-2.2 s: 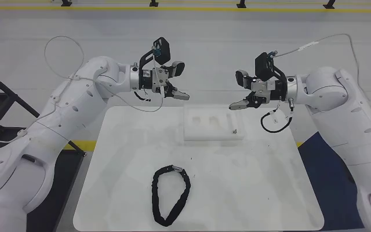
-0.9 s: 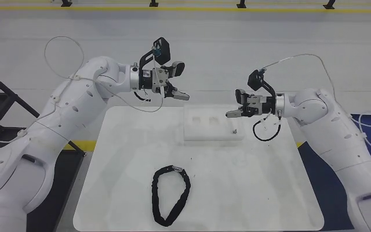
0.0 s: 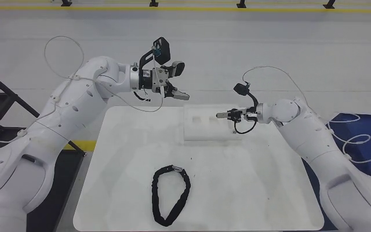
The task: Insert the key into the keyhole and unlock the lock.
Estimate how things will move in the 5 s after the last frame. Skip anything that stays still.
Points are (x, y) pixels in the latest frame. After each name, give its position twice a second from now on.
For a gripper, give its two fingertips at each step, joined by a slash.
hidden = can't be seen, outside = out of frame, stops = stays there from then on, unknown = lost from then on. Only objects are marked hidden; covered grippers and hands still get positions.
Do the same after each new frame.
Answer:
silver key: (235, 132) (235, 132) (235, 132) (235, 132) (235, 132) (235, 132) (233, 130) (233, 128) (226, 123) (226, 122) (234, 122)
robot's right gripper: (216, 116)/(231, 117) (217, 122)/(239, 122) (217, 127)/(240, 127) (217, 127)/(241, 126) (217, 130)/(243, 130) (227, 132)/(238, 132) (231, 133)/(235, 133) (233, 131)/(234, 132) (228, 124)/(228, 124) (223, 125)/(223, 125) (238, 123)/(238, 123)

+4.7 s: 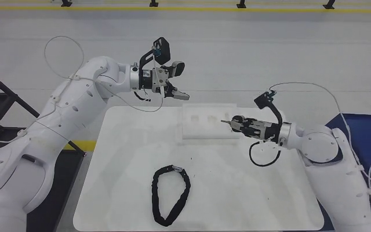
silver key: (228, 122) (237, 121) (237, 121) (237, 121) (237, 121) (237, 121) (237, 121) (237, 121) (237, 121) (237, 121) (234, 126)
black chain lock: (170, 194) (170, 194) (170, 194) (170, 194) (170, 194) (170, 194) (170, 194) (170, 194) (170, 194) (170, 193) (174, 188)
robot's left gripper: (184, 67)/(189, 100) (184, 67)/(189, 100) (177, 87)/(185, 116) (174, 127)/(177, 154) (178, 143)/(177, 171) (181, 143)/(181, 172) (176, 152)/(169, 184) (176, 153)/(168, 183) (176, 156)/(168, 185) (178, 170)/(178, 171) (185, 162)/(184, 163)
robot's right gripper: (229, 123)/(229, 123) (238, 123)/(238, 123) stops

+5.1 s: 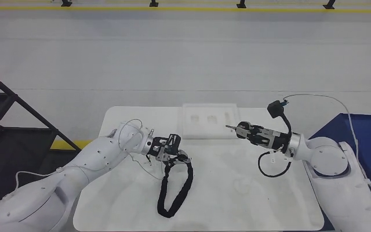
silver key: (233, 128) (225, 143) (225, 147) (227, 149) (233, 153) (236, 156) (235, 153) (234, 150) (232, 151) stops
black chain lock: (175, 186) (190, 169) (198, 162) (201, 161) (207, 159) (212, 157) (213, 158) stops
robot's left gripper: (187, 160)/(187, 161) (198, 147)/(197, 148) (207, 145)/(207, 146) (207, 143)/(207, 144) (217, 139)/(217, 141) (223, 147)/(222, 148) stops
robot's right gripper: (234, 129)/(234, 129) (222, 146)/(222, 146) (226, 147)/(226, 147) (228, 149)/(228, 149) (234, 157)/(235, 157) (237, 156)/(237, 156) (236, 152)/(237, 152) (234, 151)/(235, 151) (233, 152)/(233, 152) stops

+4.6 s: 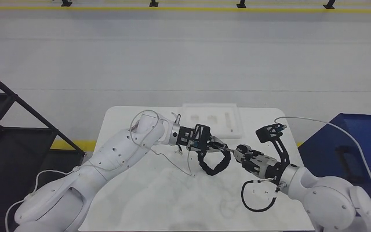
silver key: (231, 150) (229, 151) (228, 151) (228, 150) (228, 149) (226, 147) (222, 144) (224, 148) stops
black chain lock: (214, 159) (214, 159) (214, 159) (213, 159) (211, 159) (208, 158) (202, 157) (202, 158) stops
robot's left gripper: (224, 147)/(223, 148) (224, 147)/(223, 148) (226, 148)/(226, 149) (224, 147)/(224, 148) (220, 145)/(220, 146) (218, 142)/(218, 143) (213, 144)/(212, 145) (213, 147)/(213, 149) (215, 148)/(214, 149) stops
robot's right gripper: (233, 151)/(233, 151) (230, 152)/(230, 152) (229, 152)/(229, 152) (222, 154)/(234, 150) (213, 176)/(239, 149) (216, 177)/(239, 147) (219, 173)/(243, 143) (225, 175)/(241, 133) (224, 157)/(229, 141) (222, 152)/(224, 146) (224, 150)/(224, 149)

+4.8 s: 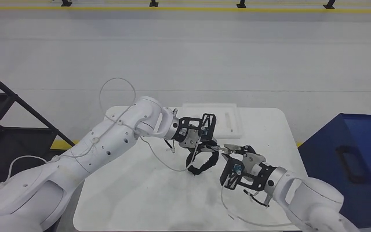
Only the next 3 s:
silver key: (225, 150) (221, 149) (217, 149) (212, 150) (205, 156) (202, 158) (202, 158)
black chain lock: (203, 159) (204, 163) (204, 166) (204, 170) (203, 172) stops
robot's left gripper: (215, 148)/(215, 149) (217, 149)/(217, 150) (214, 145)/(213, 146) (200, 149)/(200, 150) (195, 146)/(194, 164) (192, 105)/(191, 140) (185, 79)/(187, 115)
robot's right gripper: (223, 152)/(225, 146) (224, 151)/(225, 151) (220, 161)/(232, 142) (225, 167)/(246, 134) (223, 162)/(240, 132) (226, 145)/(237, 115) (227, 111)/(237, 78)

